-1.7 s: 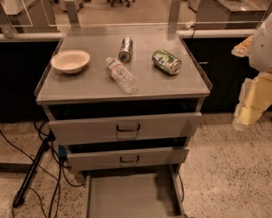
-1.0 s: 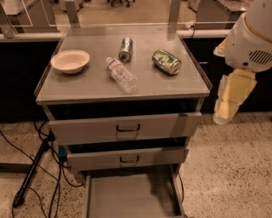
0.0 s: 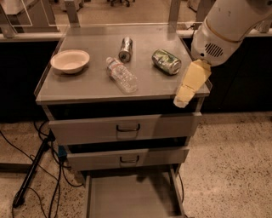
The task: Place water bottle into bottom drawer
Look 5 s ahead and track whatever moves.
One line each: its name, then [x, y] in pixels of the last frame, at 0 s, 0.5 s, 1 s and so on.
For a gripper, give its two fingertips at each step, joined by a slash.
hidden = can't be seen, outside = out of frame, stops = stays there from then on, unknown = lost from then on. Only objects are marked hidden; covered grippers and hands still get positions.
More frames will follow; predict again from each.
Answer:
robot gripper with yellow fingers: [179, 104]/[193, 49] [173, 102]/[191, 50] [162, 96]/[183, 47] [151, 88]/[172, 42] [143, 83]/[165, 40] [137, 81]/[160, 40] [133, 82]/[157, 41] [121, 85]/[145, 47] [119, 86]/[144, 48] [115, 86]/[141, 52] [110, 85]/[139, 57]

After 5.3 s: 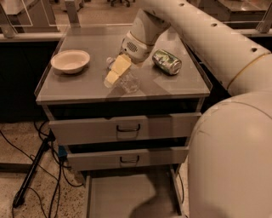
clear plastic water bottle: [123, 76] [123, 76] [124, 76] [124, 76] [121, 76] [118, 77] [115, 77] [113, 77] [116, 75] [124, 72] [125, 72]
robot gripper with yellow fingers: [107, 85]/[137, 60] [105, 85]/[137, 61] [102, 87]/[137, 64] [101, 88]/[136, 66] [104, 89]/[132, 70] [109, 91]/[127, 75] [113, 92]/[124, 78] [113, 92]/[123, 79] [118, 91]/[127, 78] [125, 88]/[134, 75] [126, 89]/[136, 75]

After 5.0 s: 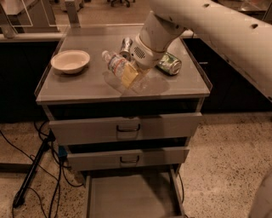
clear plastic water bottle: [125, 72] [128, 88] [128, 101] [128, 108] [125, 122] [121, 134] [118, 141] [117, 153] [116, 163] [113, 176] [111, 189]
robot gripper with yellow fingers: [126, 89]/[136, 75] [128, 108]/[138, 93] [127, 123]/[138, 107] [127, 129]/[137, 114] [123, 145]/[134, 129] [119, 157]/[131, 142] [116, 164]/[128, 149] [114, 176]/[126, 161] [113, 185]/[125, 170] [111, 197]/[123, 183] [108, 208]/[120, 196]

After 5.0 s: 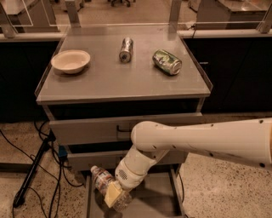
clear plastic water bottle: [111, 189] [111, 192] [111, 192] [113, 192] [113, 194] [114, 197] [115, 201] [117, 204] [118, 203] [120, 201] [119, 199]
robot gripper with yellow fingers: [108, 208]/[120, 196] [108, 210]/[120, 199] [108, 210]/[120, 199] [108, 211]/[120, 200] [108, 212]/[121, 201] [108, 214]/[121, 204] [109, 216]/[122, 209] [112, 216]/[124, 212] [113, 216]/[125, 210] [115, 214]/[127, 207] [115, 211]/[127, 205]

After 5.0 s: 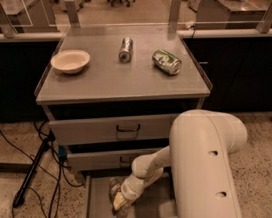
clear plastic water bottle: [119, 199] [120, 199] [120, 199] [122, 199] [122, 200] [123, 201] [123, 201] [124, 201] [125, 200] [126, 197] [127, 195]
robot gripper with yellow fingers: [115, 211]/[127, 205] [115, 211]/[127, 205] [116, 210]/[128, 205] [116, 210]/[128, 206] [116, 211]/[129, 207] [116, 212]/[129, 208] [116, 212]/[129, 209] [116, 211]/[129, 209] [116, 210]/[130, 208] [117, 207]/[130, 207] [119, 203]/[132, 203]

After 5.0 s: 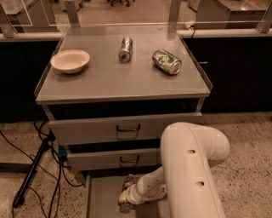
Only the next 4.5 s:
clear plastic water bottle: [127, 195] [126, 196] [127, 197] [127, 198] [127, 199] [126, 199] [126, 200] stops
robot gripper with yellow fingers: [119, 203]/[132, 203] [118, 204]/[131, 204] [118, 204]/[131, 206] [118, 206]/[130, 208] [117, 206]/[130, 208] [116, 207]/[128, 210] [115, 208]/[127, 212] [114, 208]/[128, 213] [112, 207]/[130, 214] [109, 206]/[133, 215]

